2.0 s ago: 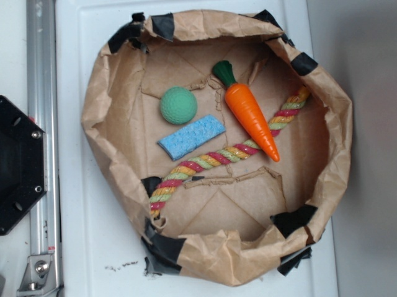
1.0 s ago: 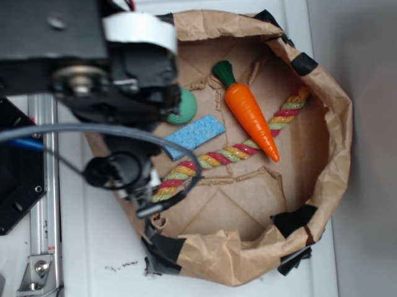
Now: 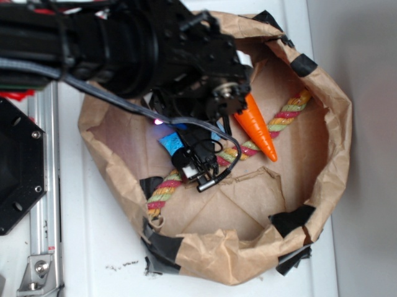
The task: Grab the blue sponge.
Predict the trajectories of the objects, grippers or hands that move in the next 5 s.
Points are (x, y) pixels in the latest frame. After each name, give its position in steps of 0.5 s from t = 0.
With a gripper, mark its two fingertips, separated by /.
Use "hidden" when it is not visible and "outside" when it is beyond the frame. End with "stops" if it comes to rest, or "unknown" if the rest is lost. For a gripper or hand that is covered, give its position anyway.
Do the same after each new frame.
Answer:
blue sponge: (191, 137) (193, 137) (193, 133) (191, 133) (191, 133) (191, 134) (194, 136) (198, 137) (198, 136) (200, 134) (202, 133)
multicolored twisted rope: (226, 156) (226, 156) (225, 153) (225, 153) (225, 153) (225, 153) (229, 155) (233, 155) (234, 155) (235, 155) (238, 154)
black robot gripper: (195, 167)/(166, 102) (197, 168)/(172, 104) (195, 153)/(184, 116) (180, 163)/(171, 109) (170, 170)/(160, 102) (168, 172)/(161, 99) (172, 175)/(169, 96) (183, 172)/(178, 95) (187, 168)/(179, 93) (191, 164)/(184, 94) (195, 161)/(189, 99)

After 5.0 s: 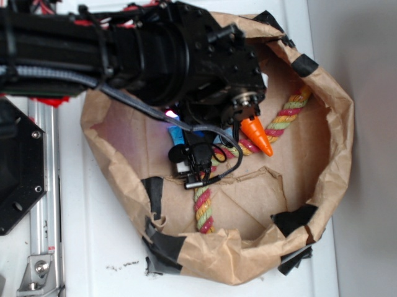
blue sponge: (202, 133) (202, 136) (199, 148) (201, 147) (204, 138) (202, 140) (199, 142) hidden hidden hidden hidden
black robot gripper: (195, 161)/(189, 99) (192, 159)/(190, 109) (177, 178)/(176, 104) (178, 180)/(181, 100) (191, 170)/(198, 96) (182, 175)/(191, 97) (172, 181)/(183, 99) (173, 181)/(188, 105) (173, 175)/(192, 107) (174, 173)/(197, 111) (177, 189)/(208, 127)

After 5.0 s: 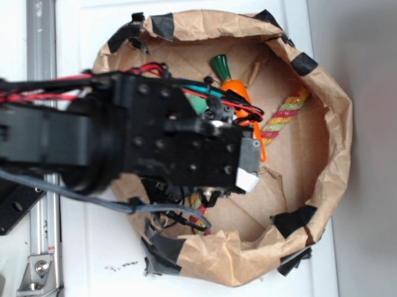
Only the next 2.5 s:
orange toy carrot: (240, 108) (248, 106) (254, 106) stops
black robot gripper: (177, 189)/(208, 127) (185, 176)/(210, 119) (192, 160)/(206, 124) (200, 146)/(208, 109) (208, 133)/(209, 94) (216, 120)/(211, 79)

